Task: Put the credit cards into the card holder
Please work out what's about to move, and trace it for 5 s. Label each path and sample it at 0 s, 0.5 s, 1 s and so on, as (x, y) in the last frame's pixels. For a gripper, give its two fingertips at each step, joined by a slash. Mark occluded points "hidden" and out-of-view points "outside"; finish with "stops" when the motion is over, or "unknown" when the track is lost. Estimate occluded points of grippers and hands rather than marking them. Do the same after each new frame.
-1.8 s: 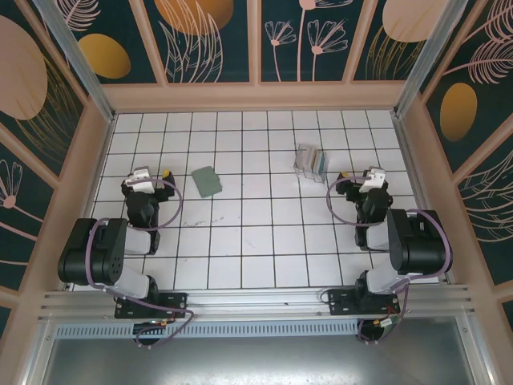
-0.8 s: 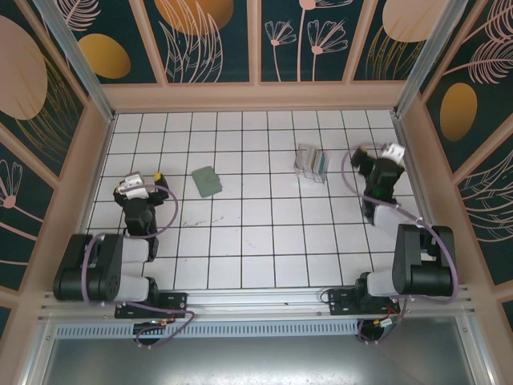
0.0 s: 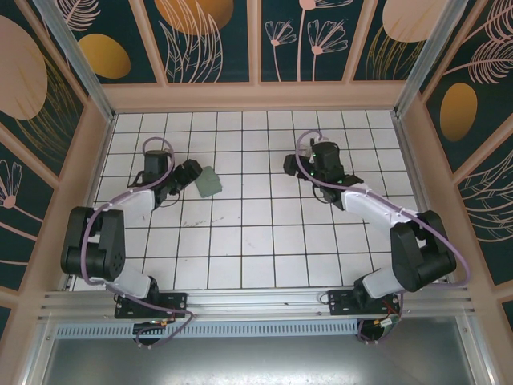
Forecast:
green card holder: (207, 182) (210, 182) (213, 182) (213, 182) (214, 182) (216, 181) (216, 181) (215, 183) (214, 181) (213, 180) (219, 184)
robot's left gripper: (184, 179)/(198, 168) (191, 185)/(201, 177) (204, 179)/(205, 179) (200, 184)/(209, 179) (199, 186)/(210, 179) (207, 186)/(211, 184) (205, 188)/(213, 181) (204, 186)/(212, 180) (206, 181)/(207, 181) (204, 176)/(204, 176) (211, 179)/(211, 179)
robot's right gripper: (290, 160)/(312, 164) (274, 163)/(295, 165) (266, 167)/(282, 169) (244, 179)/(260, 181) (227, 178)/(240, 181) (223, 177)/(232, 180) (224, 184)/(225, 184) (225, 188)/(225, 188) (224, 187)/(227, 188) (230, 184)/(239, 185) (213, 175)/(223, 174)

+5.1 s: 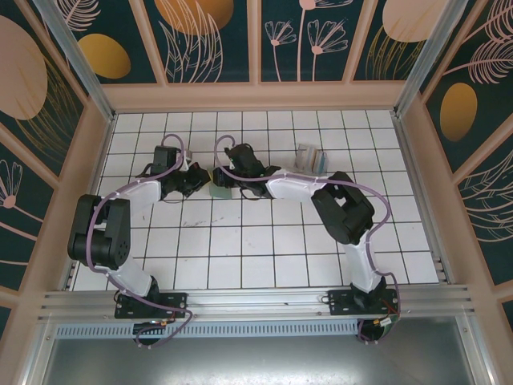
green card holder: (220, 184) (228, 190) (236, 196) (244, 202) (244, 203) (244, 204) (245, 204) (247, 204) (251, 203) (255, 203) (258, 202)
robot's left gripper: (211, 179)/(211, 179) (213, 180)/(213, 180) (218, 188)/(218, 187) (228, 197)/(235, 192) (227, 197)/(234, 192) (227, 199)/(234, 195) (230, 202)/(235, 199) (236, 205)/(238, 203) (237, 206)/(239, 204) (240, 206)/(241, 205) (250, 211)/(251, 209)
robot's right gripper: (216, 176)/(226, 175) (226, 180)/(227, 180) (242, 186)/(243, 186) (264, 197)/(264, 197) (261, 195)/(273, 197) (236, 193)/(250, 198) (245, 207)/(258, 214) (251, 207)/(260, 213) (252, 203)/(259, 208) (247, 201)/(254, 206) (247, 198)/(254, 202)

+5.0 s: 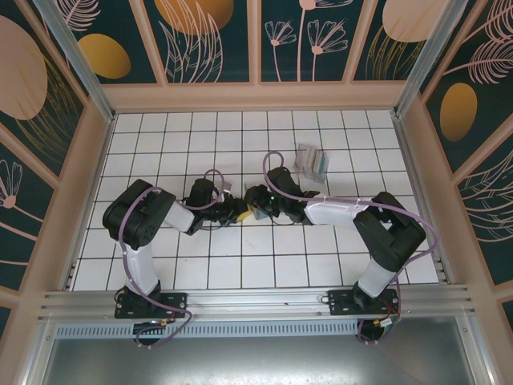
green card holder: (258, 202) (255, 204) (249, 208) (254, 205) (255, 205) (252, 206) stops
robot's left gripper: (250, 211)/(251, 209) (226, 204)/(229, 198) (219, 199)/(225, 192) (221, 200)/(227, 196) (217, 196)/(225, 191) (229, 198)/(236, 194) (225, 202)/(232, 199) stops
robot's right gripper: (247, 198)/(254, 202) (238, 200)/(248, 204) (227, 211)/(240, 212) (241, 193)/(256, 194) (249, 201)/(258, 201) (244, 209)/(258, 209) (254, 200)/(269, 201) (254, 205)/(269, 206) (250, 208)/(263, 209) (249, 209)/(258, 209) (257, 204)/(271, 204)

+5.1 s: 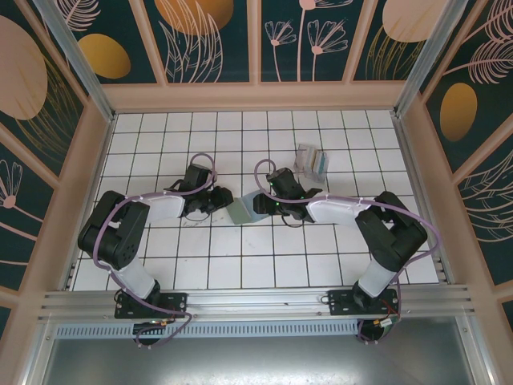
robot's left gripper: (226, 202)/(232, 199) (226, 202)/(232, 199) (226, 202)/(232, 199) (226, 202)/(232, 199) (226, 202)/(232, 199) (226, 202)/(232, 199) (223, 200)/(233, 195) (213, 192)/(226, 184) (220, 198)/(227, 194) (221, 201)/(228, 197) (220, 203)/(228, 199)
robot's right gripper: (257, 204)/(270, 204) (258, 209)/(271, 209) (257, 210)/(269, 209) (254, 211)/(265, 211) (253, 210)/(264, 210) (253, 208)/(262, 208) (246, 209)/(255, 208) (233, 215)/(244, 213) (230, 212)/(241, 209) (280, 141)/(300, 145) (297, 143)/(322, 149)

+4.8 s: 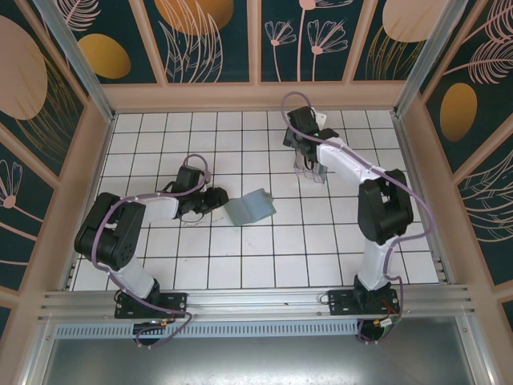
orange credit card: (304, 157) (304, 157) (304, 157) (304, 157) (304, 159) (304, 159) (305, 159) (303, 153) hidden (257, 208) (255, 208)
robot's left gripper: (220, 203)/(227, 199) (219, 204)/(228, 199) (220, 204)/(228, 200) (220, 204)/(229, 200) (221, 203)/(229, 199) (221, 203)/(230, 199) (221, 203)/(230, 199) (222, 203)/(230, 199) (221, 203)/(232, 199) (219, 210)/(228, 207) (220, 211)/(224, 210)
robot's right gripper: (295, 137)/(322, 144) (303, 145)/(327, 151) (307, 152)/(330, 158) (305, 156)/(328, 161) (308, 159)/(330, 163) (309, 157)/(331, 161) (312, 156)/(328, 158) (317, 156)/(317, 157) (309, 156)/(310, 156) (267, 190)/(268, 190) (255, 204)/(255, 204)

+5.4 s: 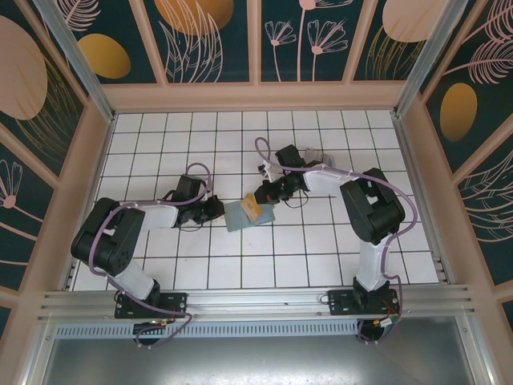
orange credit card: (251, 208) (250, 211) (249, 211) (248, 211) (244, 213) (242, 214) stops
robot's right gripper: (255, 202)/(255, 202) (255, 206)/(255, 206) (256, 208)/(256, 208) (253, 207)/(253, 207) (249, 210)/(249, 211) (248, 211)/(249, 212) (247, 212)/(250, 212) (239, 211)/(248, 212) (242, 210)/(253, 211) (238, 213)/(247, 213) (237, 214)/(247, 213)

